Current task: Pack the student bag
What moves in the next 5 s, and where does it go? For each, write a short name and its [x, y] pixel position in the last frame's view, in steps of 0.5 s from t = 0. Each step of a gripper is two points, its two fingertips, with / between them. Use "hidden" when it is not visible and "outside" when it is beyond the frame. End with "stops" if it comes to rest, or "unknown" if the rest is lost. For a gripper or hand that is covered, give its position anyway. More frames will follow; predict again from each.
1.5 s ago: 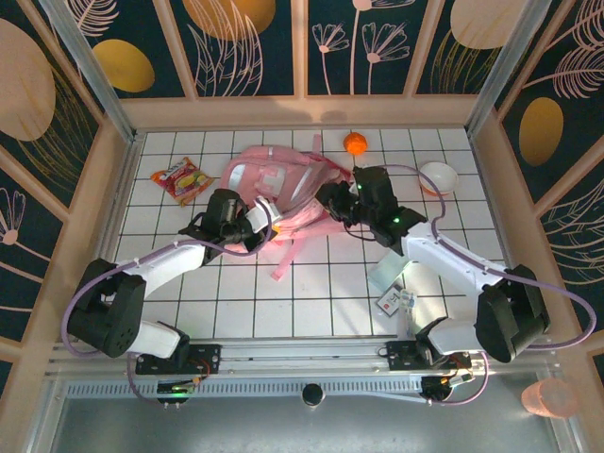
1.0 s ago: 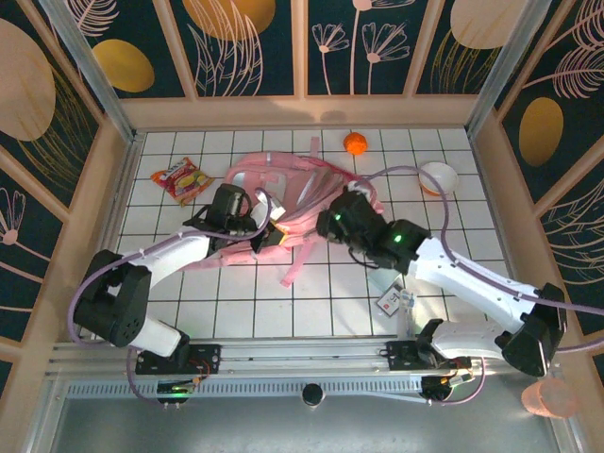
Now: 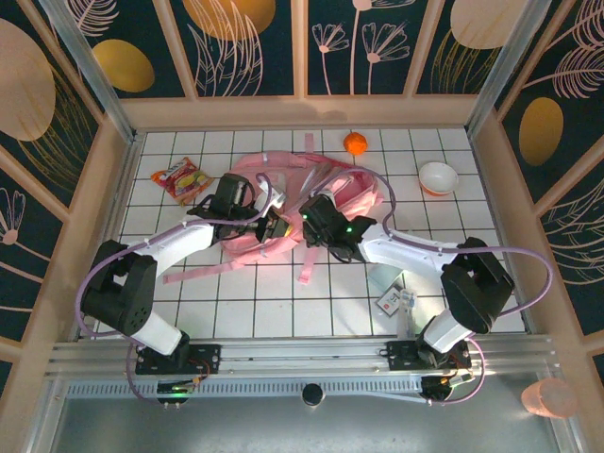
pink backpack: [293, 203] [291, 201] [288, 199] [282, 195] [276, 193] [269, 193] [268, 194] [268, 195] [270, 196] [272, 197] [275, 200]
robot's left gripper: [289, 225]/[290, 226] [289, 224]/[290, 225] [283, 222]/[286, 225] [271, 216]/[280, 237] [281, 224]/[285, 240] [279, 234]/[279, 234] [274, 240]/[274, 240] [279, 240]/[279, 240] [276, 222]/[285, 249] [282, 218]/[286, 227] [285, 222]/[286, 224]
robot's right gripper: [313, 227]/[317, 227] [316, 225]/[317, 225] [318, 226]/[318, 226] [304, 237]/[304, 237] [294, 236]/[294, 236] [309, 226]/[309, 226] [304, 236]/[311, 235] [299, 233]/[309, 237] [307, 226]/[307, 226] [308, 223]/[309, 223] [308, 221]/[318, 222]

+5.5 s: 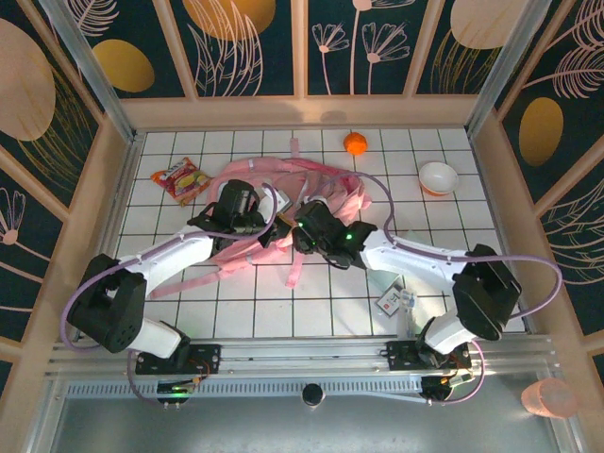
pink backpack: [279, 206] [279, 206] [279, 207] [274, 205] [266, 201] [259, 197] [259, 196] [260, 195] [261, 194] [254, 201] [249, 206]
robot's left gripper: [289, 222]/[291, 225] [290, 221]/[292, 223] [287, 219]/[288, 221] [279, 215]/[287, 239] [279, 231]/[282, 241] [279, 234]/[279, 236] [265, 231]/[266, 233] [250, 220]/[258, 245] [279, 244]/[279, 244] [265, 246]/[265, 247] [262, 236]/[268, 262]
robot's right gripper: [299, 235]/[311, 233] [309, 224]/[309, 224] [316, 225]/[316, 225] [301, 244]/[301, 244] [298, 243]/[298, 243] [318, 235]/[318, 235] [324, 228]/[324, 228] [287, 248]/[287, 248] [288, 249]/[288, 249] [317, 239]/[317, 239] [304, 248]/[304, 248]

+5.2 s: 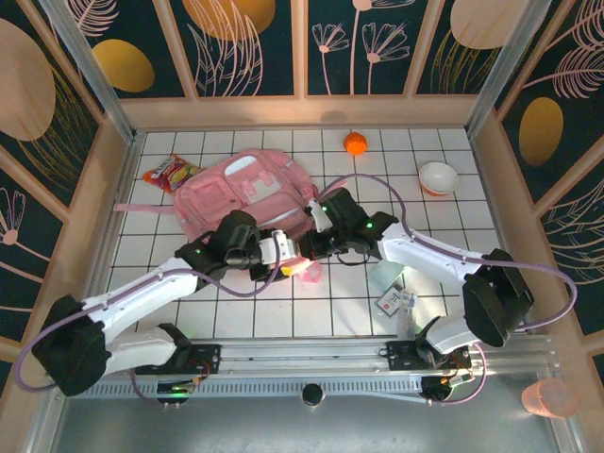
pink backpack: [246, 208] [245, 210] [241, 220] stops
robot's left gripper: [284, 243]/[289, 267] [280, 254]/[280, 255] [259, 265]/[260, 266] [262, 265]/[263, 266] [263, 266]/[263, 267] [263, 266]/[264, 267] [265, 261]/[265, 262] [276, 255]/[282, 283] [274, 275]/[274, 276] stops
robot's right gripper: [300, 251]/[301, 251] [312, 244]/[312, 244] [318, 240]/[319, 240] [286, 253]/[295, 248] [290, 260]/[294, 258] [295, 258]/[295, 258] [298, 252]/[298, 252] [299, 258]/[299, 258] [312, 256]/[324, 255] [300, 257]/[311, 258] [300, 260]/[306, 262]

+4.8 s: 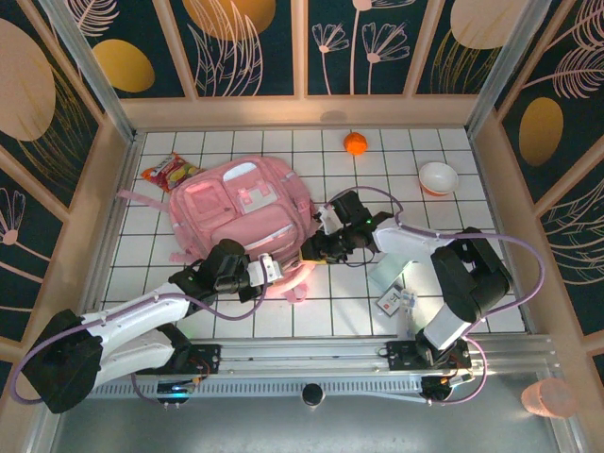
robot's left gripper: [273, 275]/[273, 276] [273, 275]/[273, 275] [273, 274]/[273, 274] [273, 262]/[275, 271] [281, 260]/[283, 267] [276, 246]/[284, 265] [266, 224]/[284, 247] [276, 228]/[276, 228] [270, 216]/[270, 216] [258, 201]/[258, 201] [249, 207]/[262, 220]
robot's right gripper: [300, 259]/[308, 261] [300, 260]/[303, 261] [305, 257]/[305, 257] [309, 243]/[309, 243] [301, 241]/[301, 241] [304, 237]/[304, 237] [304, 249]/[304, 249] [312, 249]/[312, 249] [328, 229]/[328, 229] [319, 230]/[319, 230] [309, 243]/[309, 243]

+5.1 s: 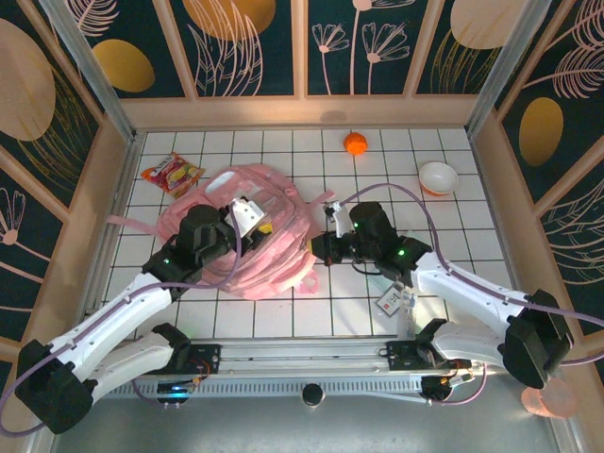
pink backpack: [241, 231] [238, 230] [241, 232] [242, 237] [242, 244] [240, 243] [238, 241] [245, 242] [252, 243] [258, 243] [259, 241]
robot's left gripper: [253, 207]/[268, 223] [290, 248]/[296, 265] [287, 254]/[287, 254] [284, 260]/[284, 260] [274, 254]/[276, 260] [274, 248]/[285, 278] [271, 255]/[271, 256] [263, 236]/[263, 237] [263, 232]/[263, 232] [265, 229]/[265, 229] [266, 228]/[267, 228]
robot's right gripper: [309, 244]/[309, 244] [308, 243]/[308, 243] [315, 233]/[315, 233] [321, 218]/[321, 218] [329, 210]/[335, 210] [317, 235]/[330, 234] [321, 243]/[334, 237] [313, 266]/[320, 247] [316, 280]/[319, 264] [305, 282]/[312, 269] [311, 270]/[311, 270]

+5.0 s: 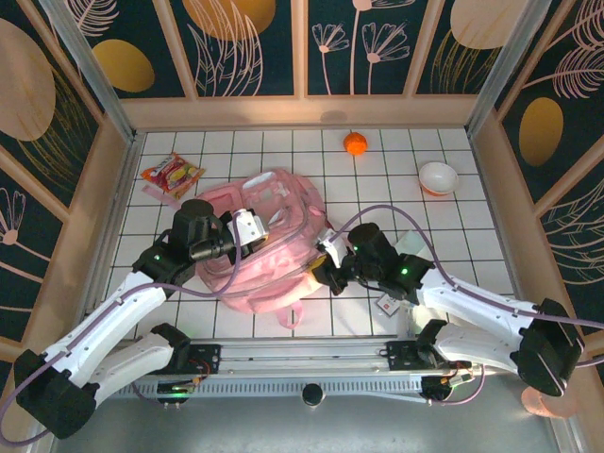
pink backpack: [259, 241] [263, 235] [263, 238] [262, 240] [260, 243] [252, 245] [243, 247] [252, 246] [255, 245] stops
robot's left gripper: [266, 228]/[267, 228] [267, 226]/[267, 227] [273, 236]/[273, 237] [276, 239]/[276, 239] [273, 205]/[283, 230] [300, 239]/[309, 269] [289, 256]/[289, 257] [293, 255]/[293, 256] [274, 229]/[283, 264] [268, 252]/[269, 257] [264, 248]/[265, 248]
robot's right gripper: [311, 270]/[311, 270] [327, 251]/[327, 251] [342, 234]/[342, 234] [339, 212]/[339, 212] [321, 237]/[321, 237] [310, 250]/[310, 250] [313, 244]/[313, 244] [323, 219]/[325, 216] [330, 221]/[338, 205] [319, 234]/[324, 217] [308, 230]/[309, 212]

